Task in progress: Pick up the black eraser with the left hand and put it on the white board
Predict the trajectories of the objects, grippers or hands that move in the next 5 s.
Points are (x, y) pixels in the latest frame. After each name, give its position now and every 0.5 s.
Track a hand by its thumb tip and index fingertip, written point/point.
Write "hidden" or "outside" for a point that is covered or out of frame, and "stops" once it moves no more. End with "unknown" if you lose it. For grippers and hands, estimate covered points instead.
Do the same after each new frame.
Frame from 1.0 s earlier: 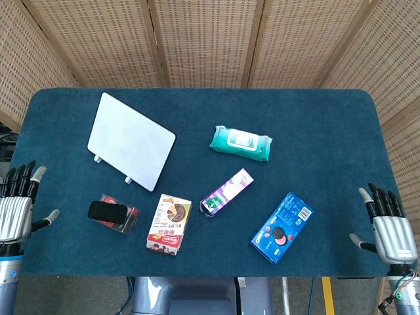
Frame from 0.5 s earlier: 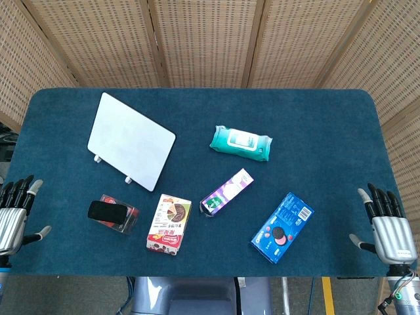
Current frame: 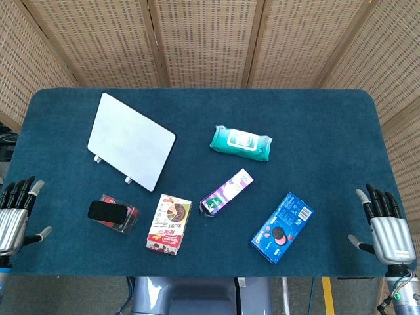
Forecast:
black eraser: (108, 212) (108, 212) (108, 212) (108, 212) (108, 212) (108, 212) (109, 211) (112, 211) (104, 195) (95, 166) (113, 150)
left hand: (51, 228)/(43, 182) (52, 228)/(45, 182) (65, 226)/(64, 188) (80, 224)/(85, 192) (92, 226)/(101, 194) (98, 226)/(108, 197) (102, 223)/(112, 199) (106, 221)/(115, 199) (100, 206)/(106, 184) (91, 177)/(96, 156) (109, 159)/(112, 140)

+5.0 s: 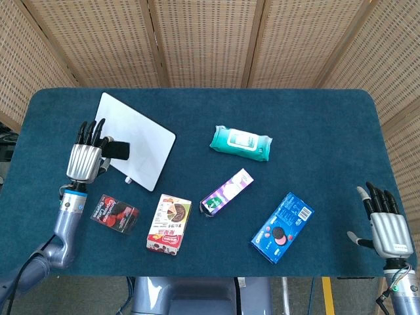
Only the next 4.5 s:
black eraser: (113, 150) (124, 144) (129, 142) (129, 142) (128, 142) stops
left hand: (109, 159)/(112, 140) (120, 154)/(123, 135) (124, 151)/(129, 132) (125, 151)/(129, 131) (125, 152)/(128, 131) (123, 154)/(127, 129) (122, 156)/(126, 124) (123, 157)/(125, 123) (116, 168)/(108, 130) (90, 208)/(81, 163)

